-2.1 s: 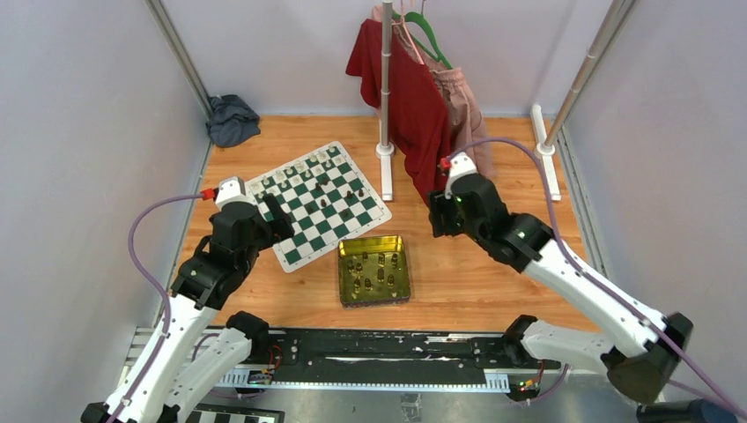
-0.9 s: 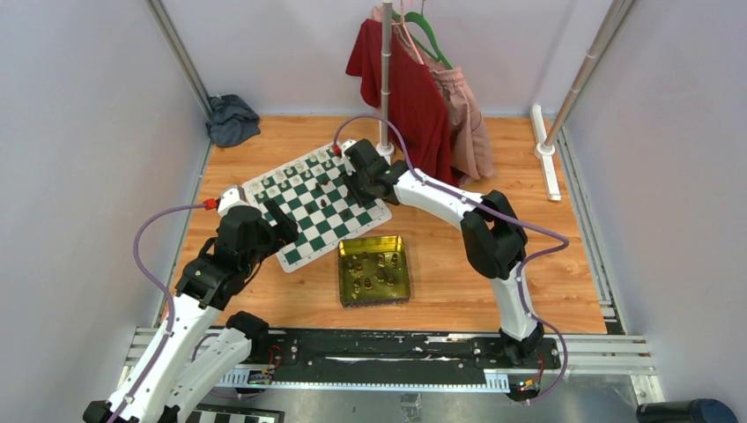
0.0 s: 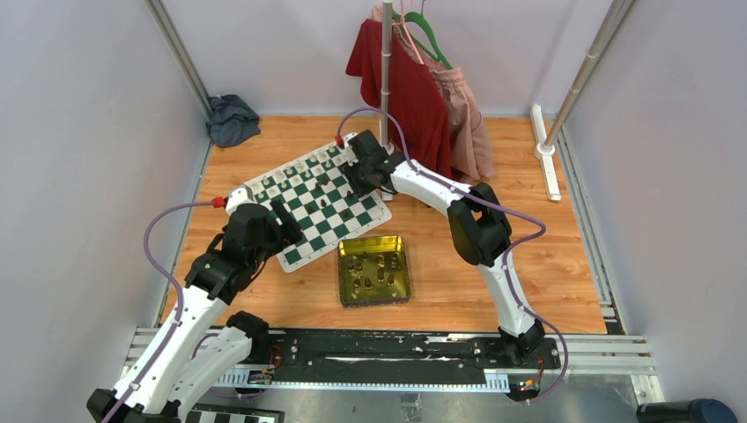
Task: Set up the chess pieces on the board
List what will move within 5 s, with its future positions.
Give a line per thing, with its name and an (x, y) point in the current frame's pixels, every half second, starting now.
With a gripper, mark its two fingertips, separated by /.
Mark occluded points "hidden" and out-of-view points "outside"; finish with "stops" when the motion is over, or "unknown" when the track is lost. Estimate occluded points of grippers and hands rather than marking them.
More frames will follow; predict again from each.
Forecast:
robot's right gripper: (356, 192)/(364, 186) (357, 193)/(365, 188) (358, 192)/(363, 189) (360, 192)/(362, 191) (367, 195)/(369, 194) (370, 199)/(372, 198) (368, 200)/(370, 199) (367, 200)/(369, 198) (365, 200)/(367, 199) (361, 201)/(369, 195) (349, 187)/(359, 180)

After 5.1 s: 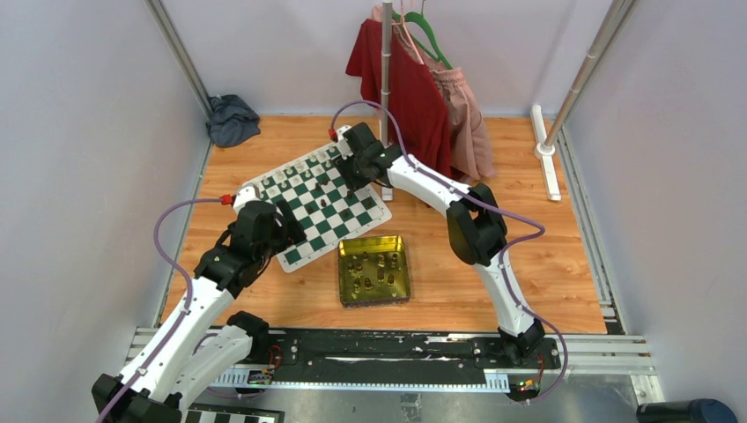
dark chess pawn: (349, 195) (349, 195) (349, 195) (349, 195) (349, 195) (349, 195) hidden hidden hidden (356, 209) (356, 209)
robot's right gripper: (347, 187)/(357, 180) (347, 196)/(356, 189) (344, 192)/(352, 187) (345, 197)/(352, 192) (347, 195)/(349, 194) (348, 197)/(349, 196) (355, 205)/(356, 204) (354, 207)/(356, 206) stops

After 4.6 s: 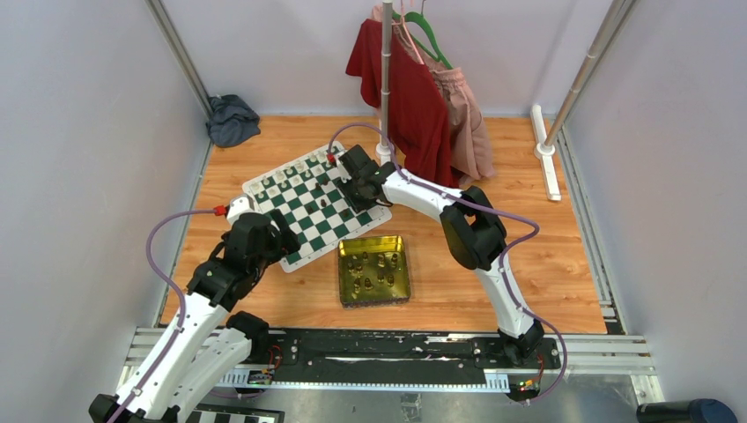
robot's right gripper: (354, 209)/(359, 205) (351, 211)/(360, 205) (338, 198)/(350, 188) (329, 199)/(341, 190) (323, 205)/(334, 197) (320, 205)/(330, 196) (320, 206)/(329, 199) (318, 205)/(325, 199) (318, 206)/(323, 202) stops

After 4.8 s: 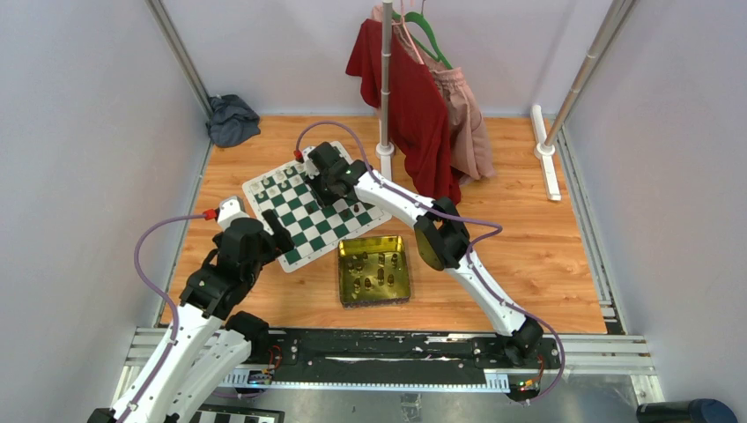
dark chess pawn: (323, 202) hidden hidden hidden hidden hidden (335, 219) stops
robot's left gripper: (256, 247)/(287, 232) (254, 249)/(286, 234) (253, 250)/(285, 234) (253, 251)/(285, 235) (252, 250)/(284, 234) (252, 250)/(284, 234) (252, 251)/(284, 235) (256, 248)/(287, 232) (274, 231)/(301, 220) (289, 222)/(316, 215) (301, 211)/(326, 205)
robot's right gripper: (320, 204)/(321, 203) (327, 210)/(328, 209) (331, 216)/(332, 215) (331, 218)/(332, 217) (332, 220)/(333, 218) (330, 221)/(334, 217) (328, 222)/(336, 215) (324, 210)/(335, 200) (350, 177)/(365, 168) (372, 190)/(386, 181) (377, 188)/(392, 180)

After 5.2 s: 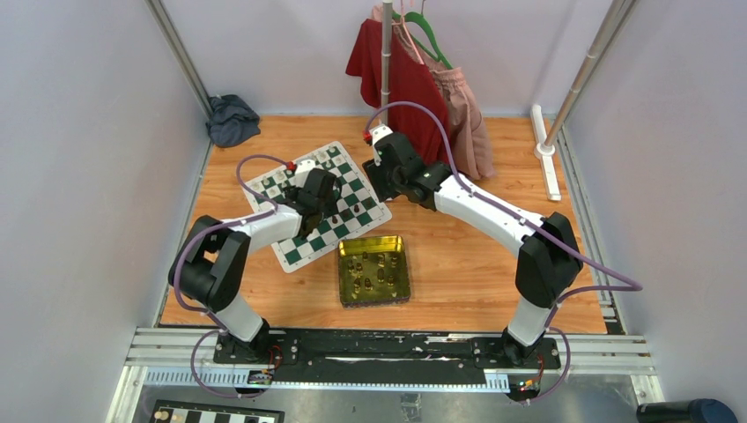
robot's left gripper: (302, 210)/(327, 204) (301, 206)/(321, 200) (302, 206)/(320, 200) (302, 207)/(319, 201) (302, 207)/(316, 202) (305, 207)/(314, 203) (308, 207)/(312, 206) (308, 207)/(311, 206) (304, 204)/(307, 203) (309, 218)/(312, 217) (314, 226)/(317, 225)

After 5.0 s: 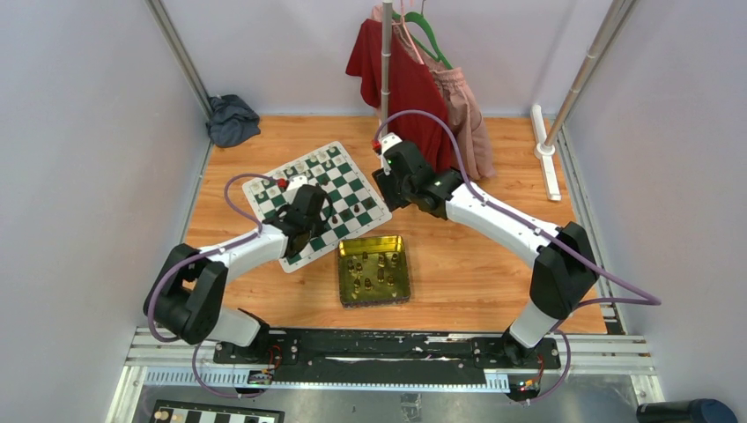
robot's left gripper: (314, 225)/(317, 224) (320, 223)/(323, 222) (322, 222)/(325, 221) (320, 224)/(323, 223) (317, 224)/(326, 222) (308, 219)/(327, 214) (305, 190)/(334, 183) (305, 190)/(328, 184) (308, 188)/(326, 183) (309, 182)/(325, 178) (309, 181)/(324, 177)

